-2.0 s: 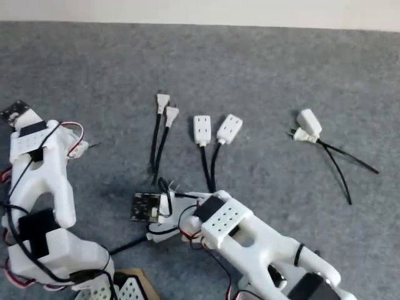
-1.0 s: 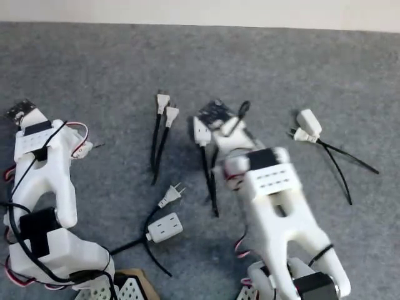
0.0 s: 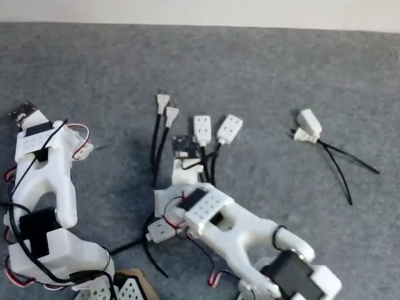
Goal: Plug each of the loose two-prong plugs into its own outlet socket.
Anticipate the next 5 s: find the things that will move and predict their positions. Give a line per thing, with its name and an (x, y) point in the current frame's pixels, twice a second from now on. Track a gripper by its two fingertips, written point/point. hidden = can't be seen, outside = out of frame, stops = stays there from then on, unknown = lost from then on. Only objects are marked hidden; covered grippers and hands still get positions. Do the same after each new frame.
white two-prong plug with black cord: (168, 199) (170, 197) (166, 195) (165, 195) (168, 191) (174, 184) (181, 176) (208, 176) (240, 178) (235, 176) (235, 177)
white outlet socket with black cord: (164, 228) (162, 228) (162, 228) (162, 228) (164, 228) (168, 229) (172, 229) (173, 231) stops
left gripper: (106, 147)/(69, 177) (107, 148)/(70, 178) (107, 148)/(70, 178) (107, 148)/(70, 178) (107, 148)/(70, 178) (107, 148)/(70, 178) (107, 148)/(70, 178) (107, 148)/(70, 178) (107, 148)/(70, 178) (113, 151)/(76, 181) (116, 152)/(79, 182)
right gripper: (162, 199)/(181, 201) (166, 196)/(179, 197) (161, 193)/(174, 194) (161, 192)/(173, 194) (163, 189)/(176, 190) (170, 181)/(182, 180) (177, 174)/(189, 170) (204, 174)/(215, 168) (235, 175)/(246, 168) (230, 173)/(241, 167) (229, 173)/(241, 168)

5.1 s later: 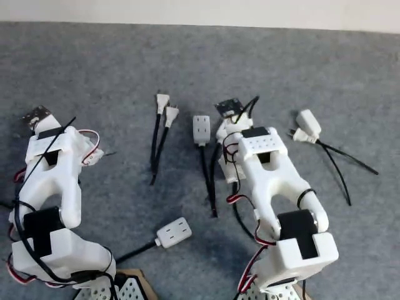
white two-prong plug with black cord: (236, 177) (236, 178) (237, 179) (234, 179) (215, 182) (234, 208) (258, 211) stops
white outlet socket with black cord: (173, 233) (173, 233) (173, 233) (173, 233) (173, 233) (173, 233) (173, 233) (173, 231) (165, 229) hidden hidden
left gripper: (116, 152)/(79, 182) (116, 153)/(79, 182) (116, 153)/(79, 182) (116, 151)/(78, 180) (118, 141)/(76, 165) (144, 161)/(94, 170) (174, 253)/(155, 223) (174, 248)/(158, 225) (168, 240)/(156, 222) (171, 218)/(160, 202) (173, 193)/(162, 179)
right gripper: (229, 173)/(242, 169) (230, 174)/(243, 171) (231, 174)/(244, 173) (227, 175)/(240, 172) (208, 180)/(220, 174) (226, 207)/(237, 200) (250, 207)/(262, 204) stops

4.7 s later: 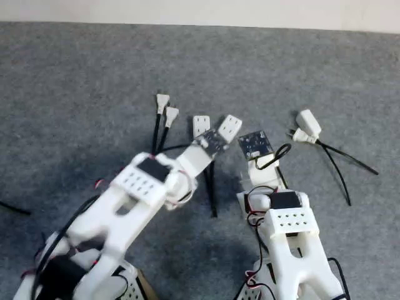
white two-prong plug with black cord: (258, 211) (258, 211) (258, 211) (222, 199) (190, 202) (185, 197) (186, 196) (187, 191) (190, 186) (192, 182) (192, 183)
left gripper: (176, 201)/(165, 186) (170, 186)/(159, 173) (164, 170)/(153, 160) (153, 151)/(123, 172) (152, 159)/(111, 194) (161, 163)/(121, 200) (162, 165)/(123, 202) (164, 170)/(125, 204) (165, 176)/(127, 207) (161, 172)/(122, 204) (158, 168)/(119, 201)
right gripper: (250, 207)/(262, 204) (250, 207)/(262, 204) (250, 207)/(262, 204) (215, 198)/(226, 191) (183, 204)/(191, 195) (178, 199)/(187, 190) (178, 198)/(187, 188) (180, 193)/(189, 184) (183, 188)/(191, 178) (187, 187)/(191, 175) (189, 188)/(191, 177)

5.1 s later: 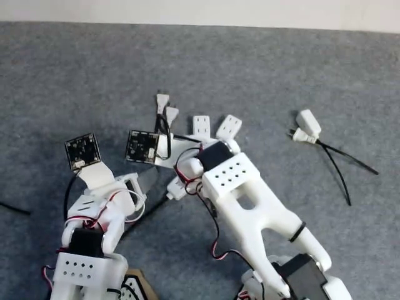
white two-prong plug with black cord: (193, 183) (191, 189) (191, 187) (193, 187) (198, 190) (197, 189) (192, 185) (187, 182) (186, 188) (189, 187) (192, 186)
right gripper: (189, 189)/(191, 177) (188, 195)/(189, 183) (188, 193)/(190, 181) (189, 193)/(192, 181) (194, 195)/(196, 183) (193, 194)/(195, 182) (188, 191)/(191, 179) (183, 188)/(187, 176) (181, 193)/(185, 181) (184, 193)/(188, 181) (187, 192)/(191, 180)

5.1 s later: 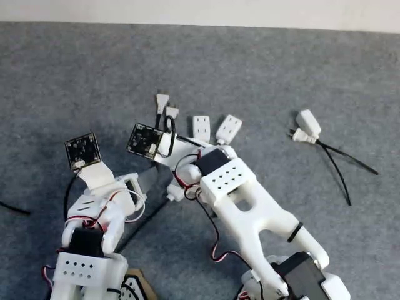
white two-prong plug with black cord: (193, 186) (186, 189) (190, 187) (196, 188) (205, 186) (244, 173) (251, 188) (251, 195) (247, 196) stops
right gripper: (188, 192)/(192, 180) (182, 194)/(186, 182) (186, 193)/(190, 181) (191, 193)/(196, 181) (200, 191)/(206, 180) (238, 175)/(248, 166) (248, 193)/(257, 183) (246, 198)/(256, 189) (241, 199)/(251, 189) stops

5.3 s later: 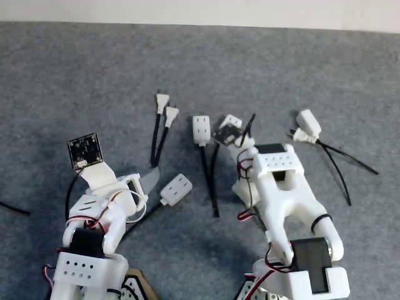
white two-prong plug with black cord: (246, 192) (184, 202) (180, 202) (182, 201) (182, 196) (185, 191) (188, 188) (188, 185) (180, 187) (182, 189) (184, 190)
left gripper: (159, 168)/(120, 201) (147, 163)/(104, 197) (164, 193)/(123, 208) (161, 189)/(123, 207) (160, 179)/(120, 205) (158, 173)/(118, 203) (156, 170)/(116, 201) (154, 167)/(114, 200) stops
right gripper: (240, 195)/(250, 186) (177, 204)/(186, 194) (173, 205)/(181, 195) (175, 203)/(183, 193) (176, 199)/(183, 188) (179, 195)/(185, 184) (183, 192)/(189, 181) (183, 190)/(190, 179) (175, 192)/(182, 181) (177, 194)/(184, 183) (179, 194)/(186, 184)

